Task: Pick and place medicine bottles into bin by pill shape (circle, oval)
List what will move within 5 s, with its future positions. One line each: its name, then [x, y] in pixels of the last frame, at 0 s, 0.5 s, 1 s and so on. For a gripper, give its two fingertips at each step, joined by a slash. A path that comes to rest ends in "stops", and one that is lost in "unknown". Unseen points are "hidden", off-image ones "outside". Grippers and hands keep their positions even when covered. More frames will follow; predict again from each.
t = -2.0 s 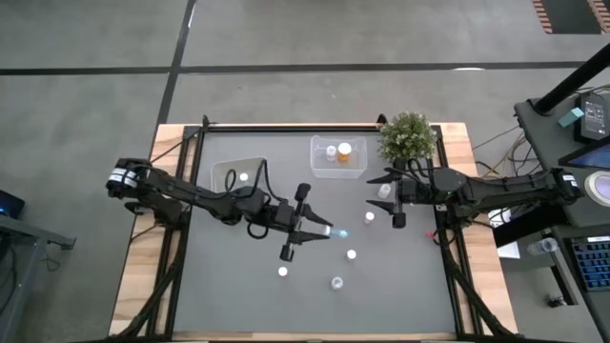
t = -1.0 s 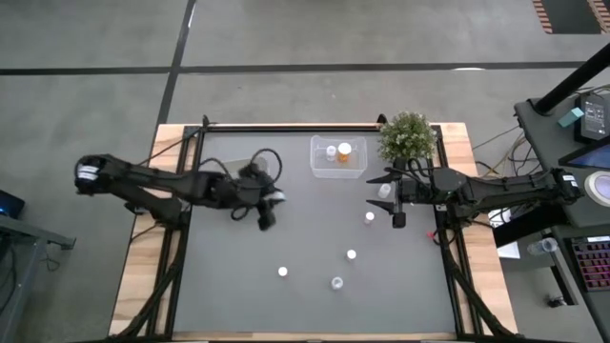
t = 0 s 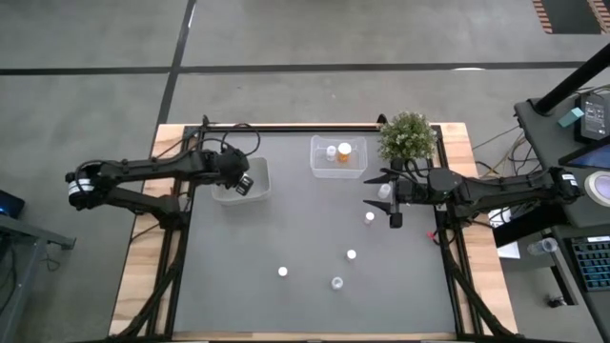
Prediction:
pink medicine bottle with white cap: [369, 218] [369, 218] [369, 218] [369, 218] [369, 218] [369, 218] hidden hidden hidden hidden [329, 216]
robot's left gripper: [233, 169]/[237, 172] [231, 168]/[236, 170] [231, 168]/[237, 171] [231, 168]/[238, 171] [236, 161]/[242, 164] [247, 147]/[253, 152] [258, 149]/[263, 156] [258, 149]/[263, 156] [258, 149]/[263, 156] [258, 150]/[263, 157] [264, 161]/[268, 168]
robot's right gripper: [363, 200]/[363, 184] [363, 200]/[363, 184] [363, 200]/[363, 184] [363, 200]/[363, 184] [363, 200]/[363, 184] [360, 209]/[362, 200] [370, 218]/[379, 209] [366, 223]/[374, 213] [367, 223]/[373, 215] [367, 222]/[371, 217] [332, 220]/[335, 214]

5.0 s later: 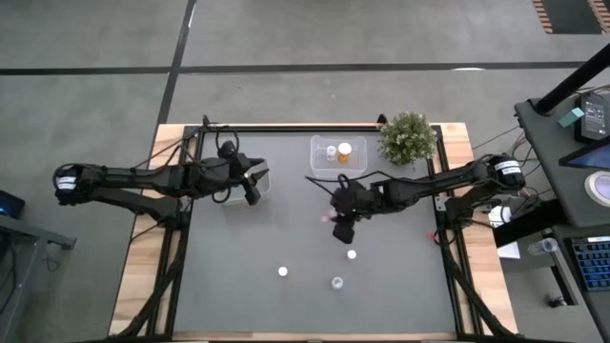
pink medicine bottle with white cap: [329, 216] [295, 216] [295, 216] [295, 215] [296, 215] [297, 215] [299, 215] [300, 215] [302, 213] [306, 212] [309, 212]
robot's left gripper: [264, 161]/[268, 168] [267, 167]/[271, 175] [277, 190]/[277, 199] [288, 201]/[286, 216] [294, 205]/[292, 223] [293, 209]/[292, 219] [294, 210]/[293, 216] [292, 213]/[291, 220] [297, 213]/[297, 220] [304, 209]/[305, 216] [306, 209]/[307, 217]
robot's right gripper: [332, 220]/[335, 214] [302, 219]/[301, 211] [302, 219]/[301, 211] [302, 218]/[301, 210] [302, 216]/[301, 208] [302, 216]/[301, 208] [302, 218]/[301, 205] [319, 216]/[318, 200] [311, 221]/[309, 204] [304, 219]/[303, 203] [302, 217]/[302, 206]

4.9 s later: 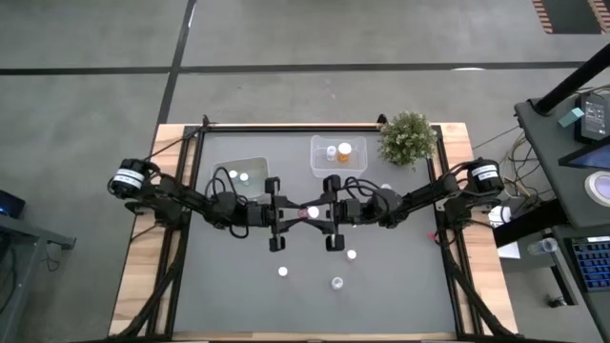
pink medicine bottle with white cap: [309, 212] [308, 212] [307, 211] [311, 208] [307, 212] [304, 212] [304, 212] [304, 212] [300, 211] [278, 190] [262, 176]
robot's left gripper: [306, 209]/[307, 217] [306, 209]/[306, 216] [305, 207]/[306, 219] [299, 207]/[299, 219] [301, 206]/[301, 220] [304, 204]/[305, 222] [309, 206]/[310, 220] [309, 209]/[309, 216] [307, 209]/[308, 216] [288, 192]/[290, 199] [253, 165]/[258, 169]

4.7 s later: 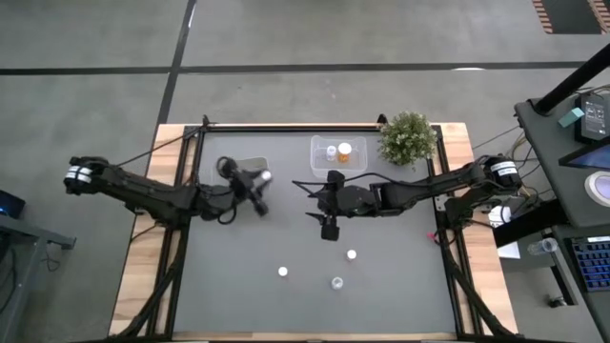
robot's left gripper: [270, 173]/[274, 178] [254, 166]/[258, 169] [257, 168]/[262, 171] [257, 169]/[262, 172] [257, 170]/[262, 173] [261, 167]/[266, 171] [258, 172]/[261, 178] [256, 174]/[259, 179] [259, 176]/[263, 181] stops

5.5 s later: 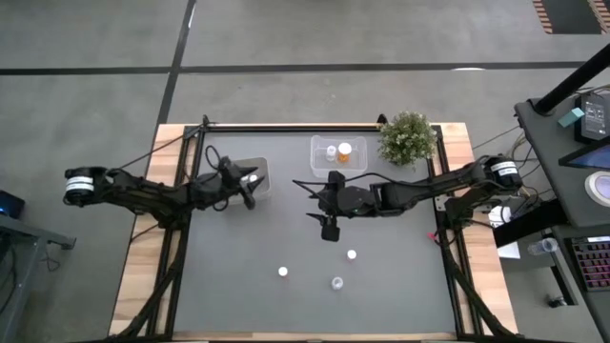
robot's left gripper: [258, 168]/[264, 177] [266, 169]/[270, 179] [280, 197]/[281, 210] [293, 223]/[293, 236] [281, 254]/[285, 265] [283, 266]/[290, 274] [280, 263]/[288, 272] [279, 262]/[286, 271] [279, 264]/[286, 274] stops
robot's right gripper: [307, 213]/[309, 199] [323, 234]/[324, 219] [324, 245]/[324, 230] [332, 239]/[331, 223] [354, 224]/[353, 206] [359, 221]/[359, 204] stops

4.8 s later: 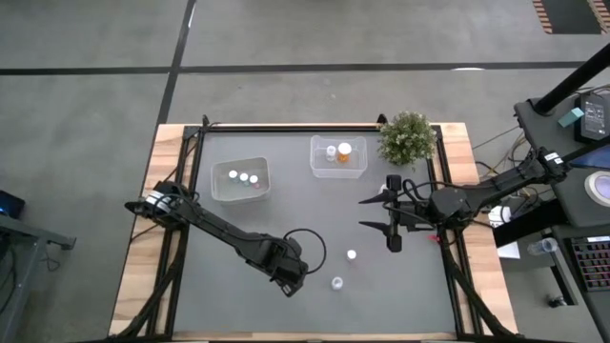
robot's left gripper: [280, 267]/[285, 274] [277, 265]/[281, 270] [262, 223]/[265, 230] [243, 190]/[246, 196] [230, 180]/[234, 185] [230, 183]/[234, 187] [231, 183]/[235, 187] [230, 182]/[235, 188] [230, 181]/[235, 189] [238, 183]/[239, 191] [238, 185]/[238, 192]
robot's right gripper: [359, 222]/[359, 204] [359, 222]/[359, 204] [359, 221]/[359, 204] [359, 221]/[359, 204] [359, 221]/[359, 204] [359, 220]/[359, 203] [359, 220]/[359, 203] [359, 220]/[359, 203] [359, 220]/[359, 203] [358, 220]/[358, 203] [351, 192]/[354, 176]

